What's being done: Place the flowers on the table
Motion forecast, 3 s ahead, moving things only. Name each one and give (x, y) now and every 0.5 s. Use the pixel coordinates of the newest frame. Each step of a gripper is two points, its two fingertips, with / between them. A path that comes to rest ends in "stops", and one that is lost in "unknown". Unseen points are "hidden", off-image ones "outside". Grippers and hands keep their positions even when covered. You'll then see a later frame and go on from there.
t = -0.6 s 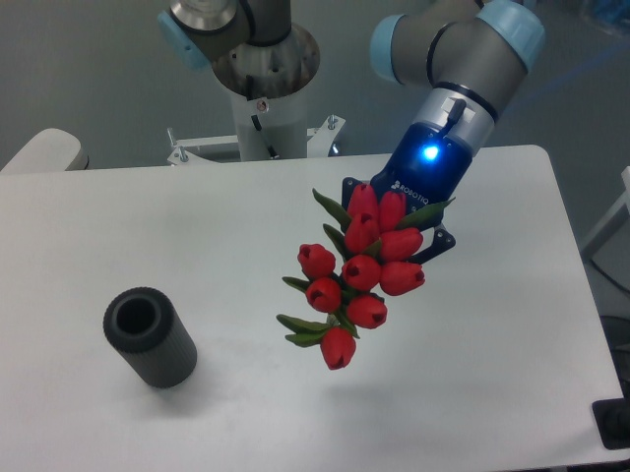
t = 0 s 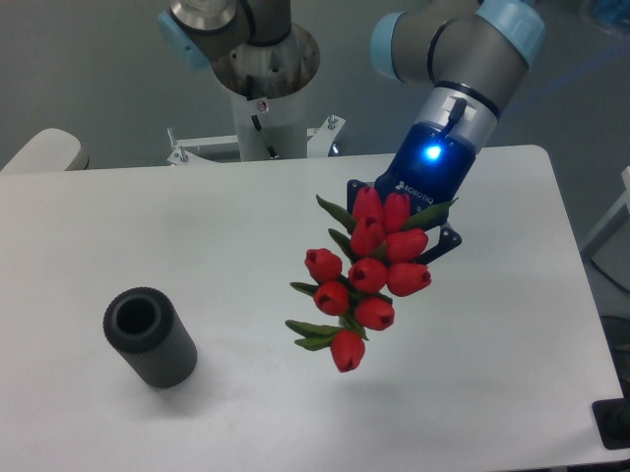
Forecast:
red tulip bouquet: (366, 274) (398, 285) (372, 291) (335, 295) (313, 293) (293, 291) (293, 291)
gripper: (366, 294)/(342, 280) (424, 287)/(400, 280) (399, 291)/(379, 285) (359, 286)/(344, 279) (334, 294)/(321, 285) (362, 311)/(319, 287) (401, 316)/(345, 295)

